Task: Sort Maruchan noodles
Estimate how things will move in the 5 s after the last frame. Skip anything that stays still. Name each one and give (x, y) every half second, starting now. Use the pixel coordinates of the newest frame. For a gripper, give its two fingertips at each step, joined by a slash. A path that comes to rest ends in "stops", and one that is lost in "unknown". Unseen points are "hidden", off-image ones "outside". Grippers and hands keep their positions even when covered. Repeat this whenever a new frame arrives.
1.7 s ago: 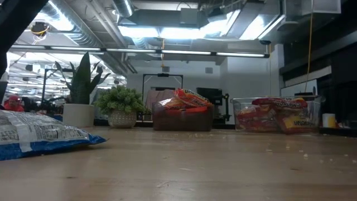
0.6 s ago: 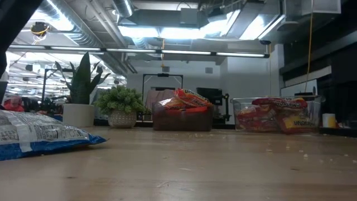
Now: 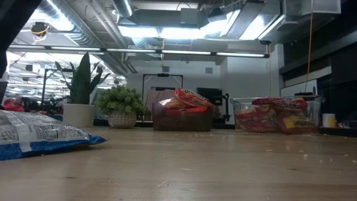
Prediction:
robot's left gripper: outside outside outside outside outside outside outside (51, 99)/(60, 86) (39, 134)/(50, 119) (35, 143)/(42, 125) (42, 155)/(47, 138)

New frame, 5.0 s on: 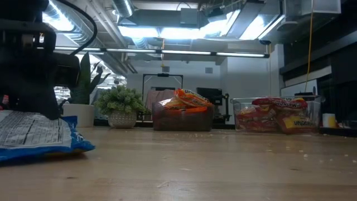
blue and white chip bag: (36, 136) (34, 129) (114, 50) (163, 14) (176, 4) (179, 2) (188, 2) (207, 2) (238, 2) (305, 7) (334, 17)
robot's left gripper: (42, 155)/(47, 138) (46, 143)/(47, 135) (119, 63)/(119, 61) (169, 11)/(169, 9) outside outside outside outside outside outside outside

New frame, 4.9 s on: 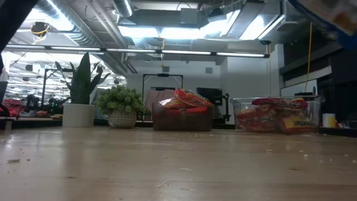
blue and white chip bag: (334, 16) (337, 23) (340, 30) (345, 36) (353, 35) (351, 41) hidden hidden hidden hidden hidden

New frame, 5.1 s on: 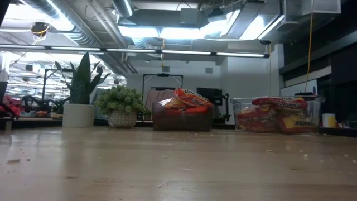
robot's left gripper: outside outside outside outside outside outside outside outside outside (74, 33)/(64, 16) (67, 34)/(51, 17)
robot's right gripper: outside outside outside outside outside outside outside outside outside/(295, 1) (291, 31)/(284, 46) (289, 43)/(283, 55)

